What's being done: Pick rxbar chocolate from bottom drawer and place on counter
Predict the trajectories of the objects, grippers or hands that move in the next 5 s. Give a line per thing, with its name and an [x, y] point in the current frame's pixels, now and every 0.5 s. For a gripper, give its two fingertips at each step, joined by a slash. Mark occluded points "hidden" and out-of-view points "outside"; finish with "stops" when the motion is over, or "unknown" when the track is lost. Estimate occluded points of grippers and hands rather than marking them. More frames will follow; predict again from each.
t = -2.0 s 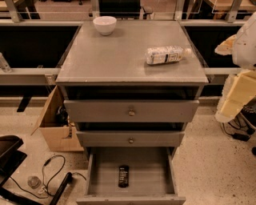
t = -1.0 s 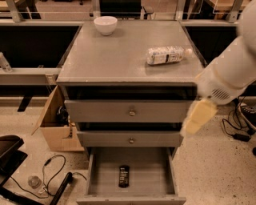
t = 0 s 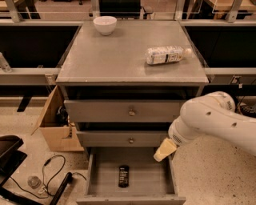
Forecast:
robot gripper: [157, 159]/[172, 131] [156, 157]/[172, 131] [155, 160]/[170, 135] [137, 164]/[151, 143] [128, 161]/[142, 144] [123, 157]/[137, 144] [123, 158]/[137, 145] [115, 162]/[134, 155] [113, 166]/[136, 165] [111, 168]/[135, 171] [109, 171]/[133, 172]

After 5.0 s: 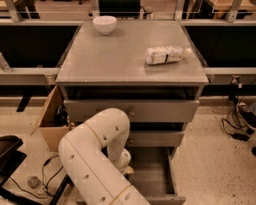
robot gripper: [109, 171]/[133, 172] [112, 172]/[136, 171] [113, 174]/[137, 173] [112, 175]/[136, 175] [112, 176]/[135, 175] [112, 176]/[134, 175] [113, 176]/[133, 175] [117, 176]/[129, 176] [120, 176]/[126, 176] [123, 176]/[127, 175] [128, 176]/[131, 174]

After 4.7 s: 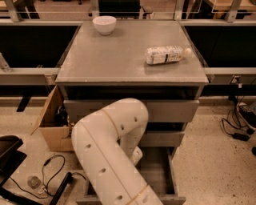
black rxbar chocolate bar: hidden hidden [141, 176] [146, 172] [145, 164] [143, 157] [137, 145] [128, 122] [125, 88] [123, 60] [113, 45]
robot gripper: [124, 176]/[128, 175] [130, 176]/[133, 174] [136, 176]/[138, 174] [140, 173]/[143, 171] [139, 166]/[141, 164] [137, 159]/[139, 157] [131, 147]/[133, 145] [121, 124]/[124, 122] [118, 91]/[121, 89] [116, 62]/[118, 60] [107, 45]/[109, 43]

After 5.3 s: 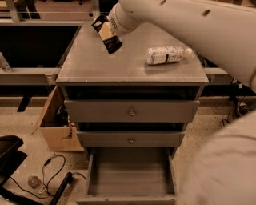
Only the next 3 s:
black rxbar chocolate bar: [107, 34] [107, 33] [107, 32] [108, 54] [109, 62] stops
robot gripper: [100, 34]/[103, 32] [100, 33]/[103, 31] [100, 32]/[102, 30] [90, 38]/[110, 33] [90, 37]/[116, 30] [97, 32]/[121, 26] [103, 27]/[126, 21]

